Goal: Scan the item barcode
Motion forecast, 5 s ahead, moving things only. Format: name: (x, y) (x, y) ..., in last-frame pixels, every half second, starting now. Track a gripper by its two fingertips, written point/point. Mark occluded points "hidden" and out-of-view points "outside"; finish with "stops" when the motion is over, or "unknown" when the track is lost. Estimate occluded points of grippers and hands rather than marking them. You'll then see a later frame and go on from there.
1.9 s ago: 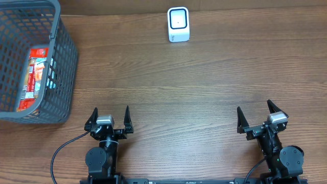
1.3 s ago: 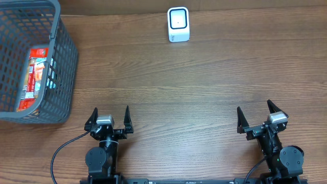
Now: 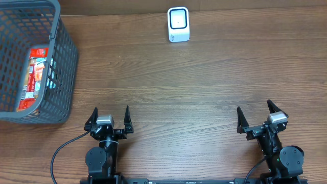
robot's left gripper: (99, 109)/(125, 108) (99, 109)/(125, 108) (99, 109)/(125, 108) (99, 109)/(125, 108) (99, 109)/(125, 108) (99, 109)/(125, 108) (99, 109)/(125, 108) (104, 115)/(130, 115) (114, 117)/(140, 120) (115, 98)/(140, 97) (57, 56)/(90, 48)

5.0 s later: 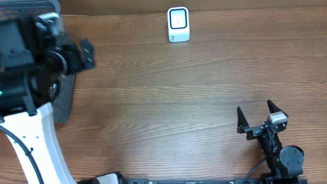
teal packet with orange label: hidden (43, 73) (43, 73) (43, 73) (43, 73) (43, 73) (43, 73) (43, 72) (8, 46) (38, 44) (119, 63)
robot's left gripper: (57, 56)/(90, 48) outside/(22, 51) (14, 79)/(35, 65) (38, 79)/(57, 68) (36, 80)/(57, 70) (40, 83)/(60, 73) (45, 81)/(57, 76) (43, 80)/(54, 75) outside/(13, 45) (38, 54)/(55, 46) (111, 66)/(127, 64)

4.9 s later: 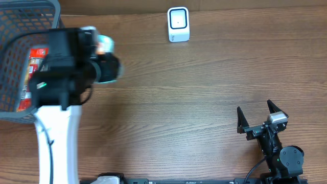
teal packet with orange label: (106, 59) (170, 80) (198, 89) (199, 90) (198, 90) (198, 90) (198, 90) (198, 90) (198, 90) (199, 90) (203, 91)
robot's left gripper: (97, 64)/(113, 61) (160, 83)/(174, 83) (189, 92)/(201, 94) (188, 94)/(211, 97) (189, 90)/(214, 94) (187, 80)/(211, 83) (164, 73)/(183, 72) (168, 85)/(168, 85) (179, 93)/(180, 93) (183, 95)/(185, 95) (191, 100)/(191, 100)

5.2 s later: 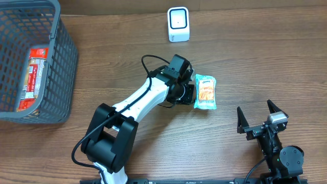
teal packet with orange label: (205, 92) (206, 92) (206, 92) (206, 92) (206, 92) (205, 92) (205, 91) (205, 91) (205, 90) (197, 92) (186, 96)
robot's left gripper: (193, 101)/(194, 101) (192, 100)/(192, 100) (176, 82)/(188, 82) (183, 79)/(206, 79) (187, 85)/(212, 86) (193, 87)/(215, 89) (195, 91)/(212, 92) (197, 91)/(210, 92) (198, 89)/(209, 90) (181, 89)/(189, 90) (170, 92)/(179, 92)

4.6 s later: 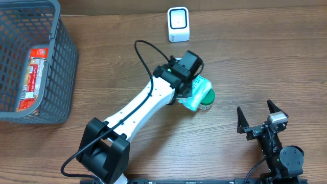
teal packet with orange label: (195, 93) (184, 97) (178, 99) (179, 99) (182, 98) stops
robot's left gripper: (174, 90)/(182, 90) (170, 92)/(178, 92) (159, 104)/(167, 104) (159, 108)/(167, 107) (168, 97)/(176, 96) (180, 98)/(188, 98) (175, 101)/(194, 100) (163, 82)/(184, 82) (83, 50)/(113, 43) (17, 57)/(47, 43) outside/(6, 55)

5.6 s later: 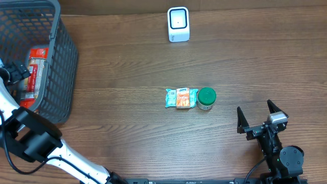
long pasta package with red ends: (35, 80) (35, 80) (36, 80) (37, 79) (40, 78) (27, 59) (38, 42) (103, 55) (147, 86) (155, 97) (154, 101)
robot's left gripper: (5, 84)/(27, 71) (22, 85)/(42, 77) (31, 86)/(46, 80) (36, 86)/(47, 80) (43, 80)/(44, 80) (26, 60)/(27, 59) (23, 24)/(25, 23) (106, 55)/(108, 55) (152, 89)/(154, 89) (155, 98)/(156, 97) (145, 101)/(165, 96)

